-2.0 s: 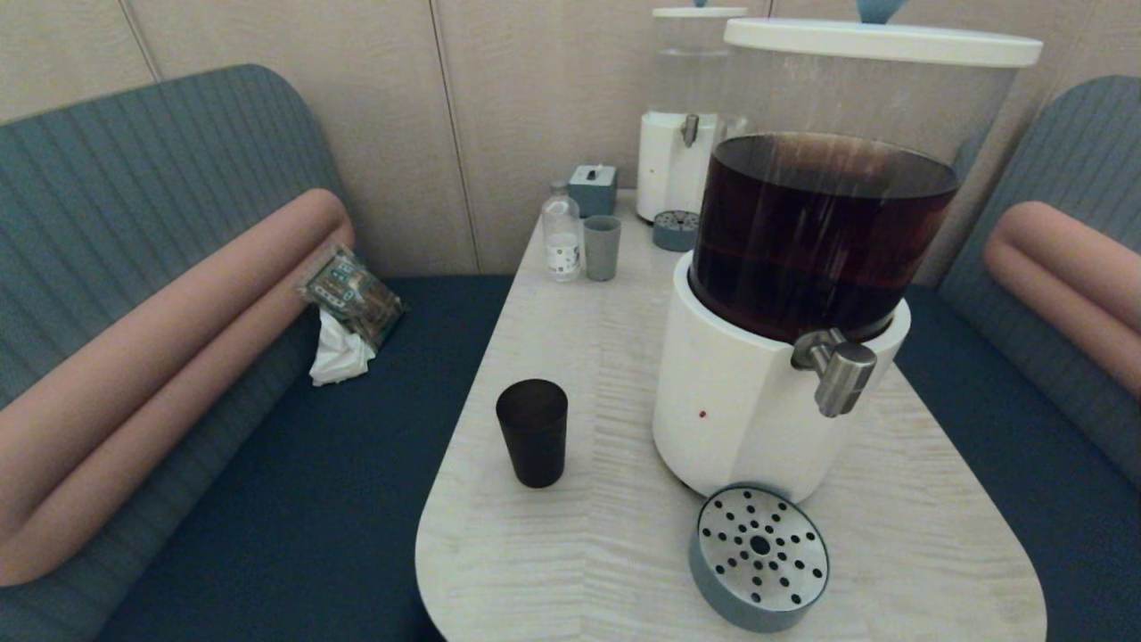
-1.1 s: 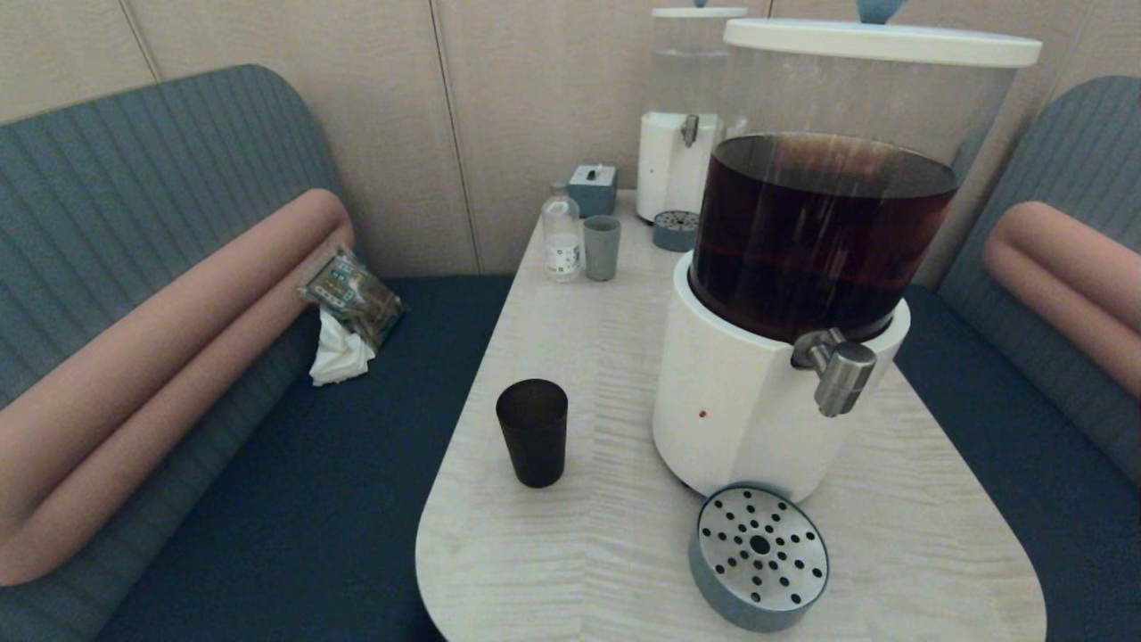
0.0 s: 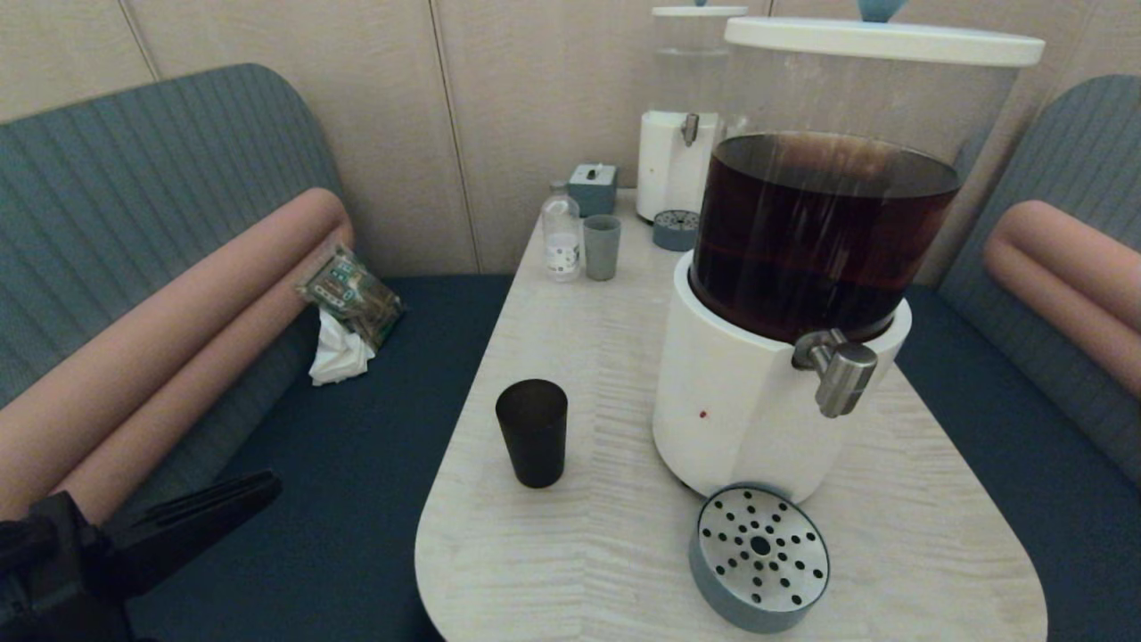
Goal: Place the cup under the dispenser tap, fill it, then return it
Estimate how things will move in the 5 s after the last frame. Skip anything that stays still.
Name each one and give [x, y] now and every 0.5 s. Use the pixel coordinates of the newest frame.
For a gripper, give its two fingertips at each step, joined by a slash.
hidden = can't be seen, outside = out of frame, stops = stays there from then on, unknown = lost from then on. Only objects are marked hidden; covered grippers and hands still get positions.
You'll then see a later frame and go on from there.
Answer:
left gripper: [271, 474]/[282, 483] [296, 466]/[334, 495] [358, 453]/[394, 519] [405, 444]/[432, 521] [438, 430]/[463, 495] [467, 423]/[491, 483] [496, 422]/[516, 480] [507, 419]/[527, 473] [515, 417]/[534, 470] [525, 414]/[543, 468] [533, 413]/[551, 464]

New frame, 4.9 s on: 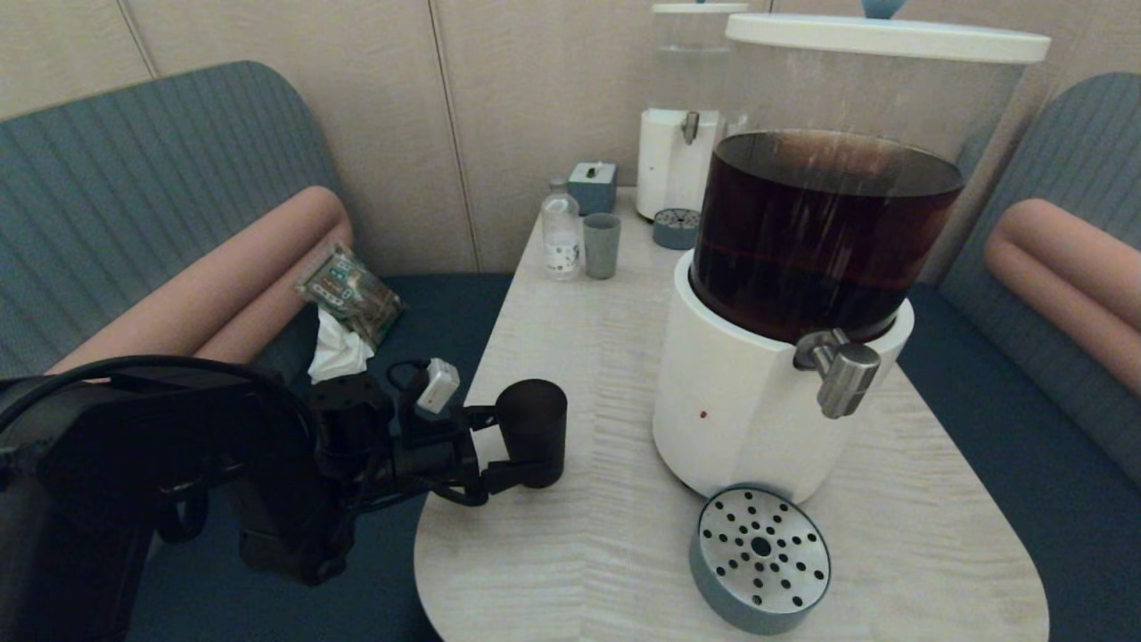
black plastic cup: [533, 432] [531, 429] [523, 424] [506, 414] [468, 408] [406, 421] [377, 463] [432, 487] [532, 450] [584, 458] [632, 468]
left gripper: [533, 412]/[551, 465] [533, 418]/[550, 458] [525, 418]/[542, 450] [506, 411]/[525, 443] [462, 407]/[490, 443] [395, 423]/[442, 469] [355, 471]/[422, 529] [416, 493]/[467, 550] [525, 452]/[567, 504] [584, 448]/[613, 504] [635, 453]/[656, 512]

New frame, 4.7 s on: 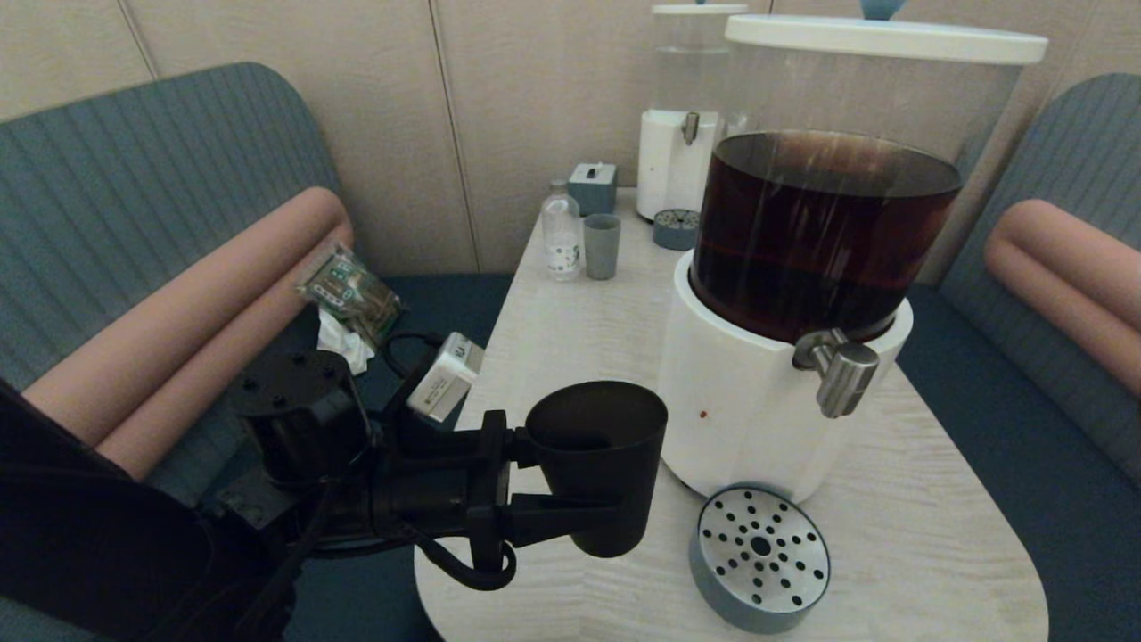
black plastic cup: [599, 464] [649, 470] [696, 483] [737, 503] [754, 510] [772, 515] [778, 515] [783, 515] [787, 516] stops
left gripper: [601, 449]/[626, 506] [652, 455]/[671, 514] [699, 465]/[716, 529] [737, 482]/[757, 553] [755, 485]/[775, 558] [772, 487]/[794, 558] [778, 488]/[798, 558] [784, 488]/[803, 558] [789, 489]/[807, 559] stops

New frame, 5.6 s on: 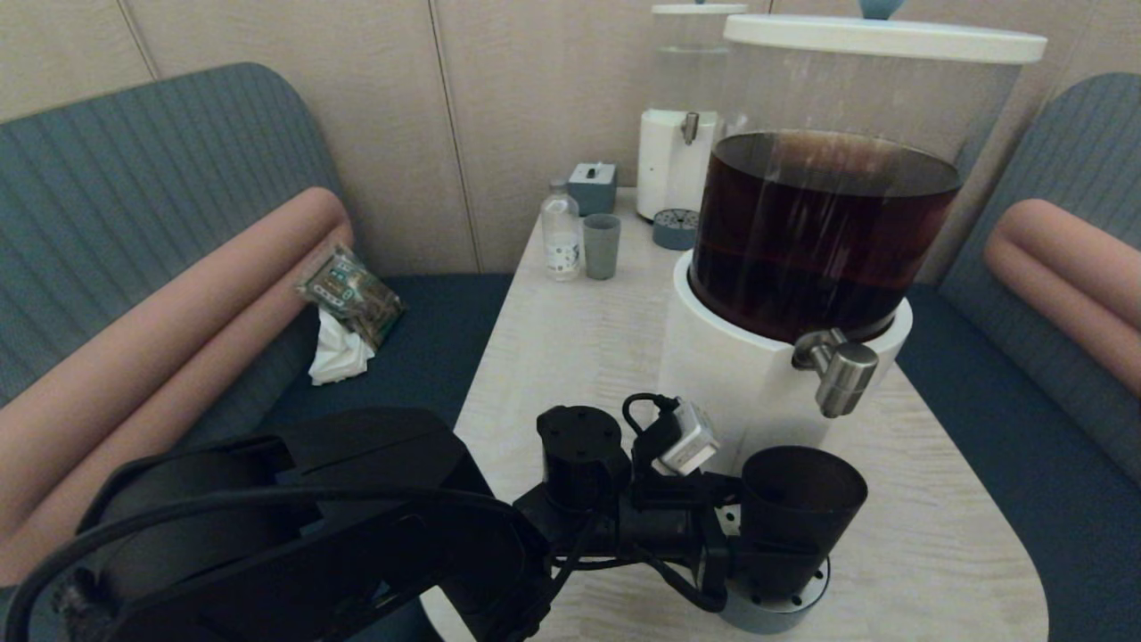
left gripper: [799, 490]/[816, 564] [795, 486]/[822, 568] [791, 482]/[827, 574] [783, 487]/[822, 587] [776, 491]/[818, 599] [753, 495]/[801, 611] [705, 482]/[759, 594] [578, 381]/[623, 432] [409, 277]/[434, 294] [314, 228]/[328, 239] outside

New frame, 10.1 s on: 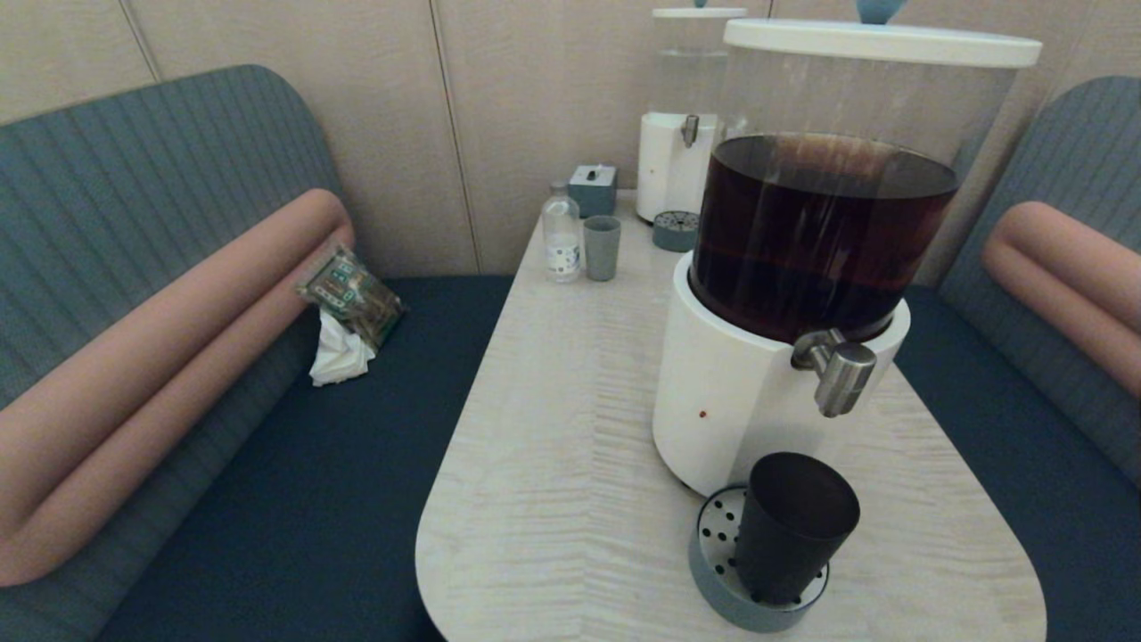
right gripper: outside outside [1120, 326]/[1123, 319] [953, 318]/[955, 311] [893, 294]/[895, 287] [873, 329]/[875, 322] [861, 336]/[862, 329] [849, 341]/[850, 334] [837, 342]/[839, 335] [818, 339]/[820, 332] [802, 339]/[804, 332]

